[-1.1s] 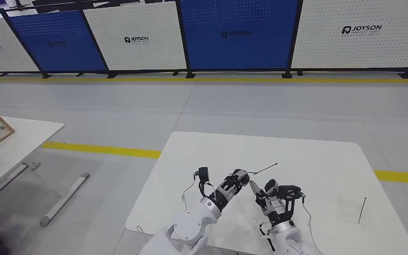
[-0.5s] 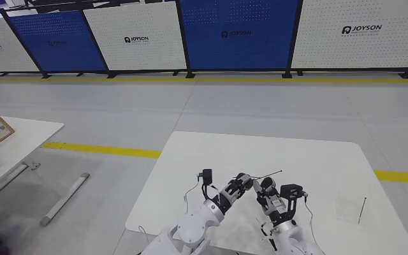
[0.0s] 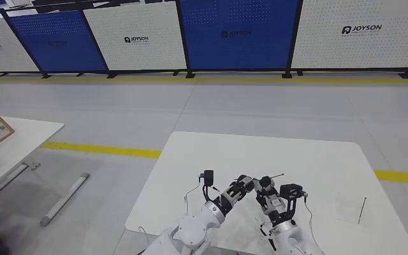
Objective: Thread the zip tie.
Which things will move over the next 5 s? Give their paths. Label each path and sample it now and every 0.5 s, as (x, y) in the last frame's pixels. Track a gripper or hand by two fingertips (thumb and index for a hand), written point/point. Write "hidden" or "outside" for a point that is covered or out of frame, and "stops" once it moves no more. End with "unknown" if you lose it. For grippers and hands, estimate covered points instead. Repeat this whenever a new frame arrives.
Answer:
black zip tie: (260, 178) (257, 177) (256, 178) (257, 178) (258, 176) (259, 177) (258, 178) (258, 179) (257, 180) (253, 182) (247, 178)
robot's right gripper: (252, 178)/(263, 177) (256, 177)/(261, 177) (257, 177)/(260, 177) (258, 177)/(258, 177) (252, 178)/(260, 177) (254, 177)/(260, 177) (257, 177)/(257, 177) stops

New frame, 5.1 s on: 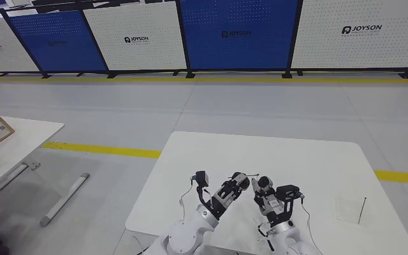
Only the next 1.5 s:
black zip tie: (245, 177) (224, 164) (218, 163) (214, 163)
robot's left gripper: (246, 172)/(246, 171) (223, 158)/(223, 158) (222, 160)/(222, 160) (207, 156)/(207, 156)
robot's right gripper: (253, 178)/(260, 177) (291, 195)/(316, 195) (290, 195)/(316, 195) (341, 193)/(352, 201)

